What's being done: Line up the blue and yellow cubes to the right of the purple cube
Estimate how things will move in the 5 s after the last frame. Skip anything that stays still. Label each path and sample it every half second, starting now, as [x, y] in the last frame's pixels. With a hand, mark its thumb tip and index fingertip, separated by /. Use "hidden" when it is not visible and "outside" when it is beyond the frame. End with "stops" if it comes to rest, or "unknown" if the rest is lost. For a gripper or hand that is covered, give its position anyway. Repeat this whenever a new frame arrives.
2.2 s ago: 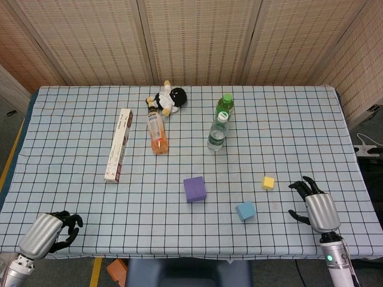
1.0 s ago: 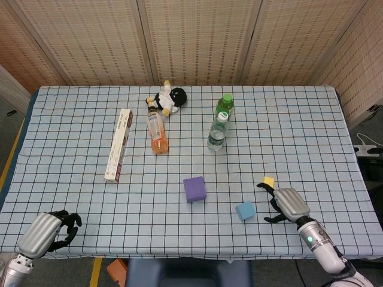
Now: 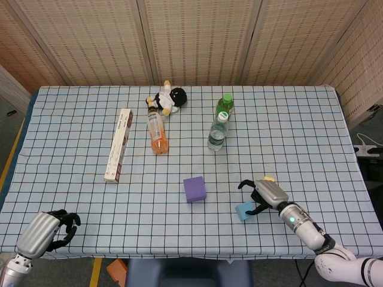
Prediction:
blue cube: [245, 210] [245, 210] [246, 211] [245, 210] [239, 202] [227, 194] [220, 191] [216, 190] [214, 189] stops
right robot hand: [246, 212]/[239, 188] [249, 217]/[241, 194] [250, 221]/[242, 200] [247, 219]/[243, 201] [239, 210]/[238, 194] [228, 202]/[227, 186] [221, 200]/[220, 183] [216, 198]/[216, 182] [213, 197]/[213, 182] stops

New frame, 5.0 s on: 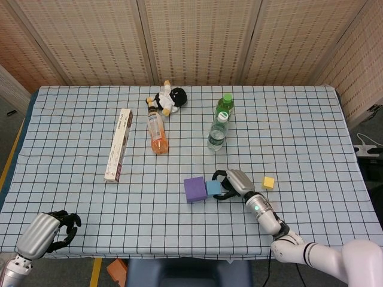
right robot hand: [214, 196]/[213, 181] [218, 196]/[213, 171] [223, 196]/[218, 180] [225, 191]/[221, 186] [226, 194]/[223, 193] [224, 193]/[221, 191] [223, 194]/[219, 189] [228, 193]/[223, 184] [250, 188]/[247, 170] [272, 191]/[271, 172] [274, 194]/[274, 176]

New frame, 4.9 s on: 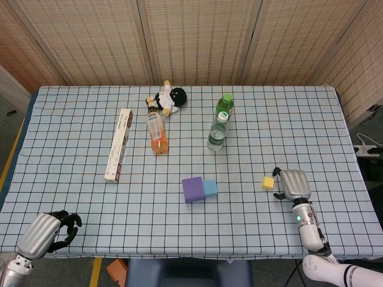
yellow cube: [268, 183] [268, 183] [269, 184] [268, 183] [267, 182] [267, 183] [260, 184] [240, 185] [229, 186] [224, 187] [224, 187]
right robot hand: [274, 194]/[274, 176] [274, 193]/[274, 177] [275, 191]/[276, 179] [273, 189]/[273, 175] [271, 189]/[271, 175] [269, 190]/[270, 177] [263, 190]/[264, 178] [243, 191]/[243, 179] [232, 191]/[232, 180] [227, 193]/[227, 181] [226, 193]/[226, 181]

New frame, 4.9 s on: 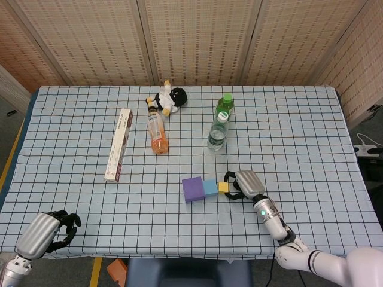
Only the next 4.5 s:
yellow cube: [223, 188] [230, 184] [231, 184] [232, 184] [232, 184] [231, 184] [230, 184] [225, 185] [222, 186] [220, 186]
right robot hand: [226, 193]/[226, 182] [230, 190]/[227, 177] [233, 189]/[230, 175] [240, 188]/[236, 173] [246, 184]/[241, 176] [245, 186]/[240, 181] [240, 187]/[236, 182] [236, 189]/[231, 185] [232, 190]/[227, 186] [230, 191]/[226, 186]

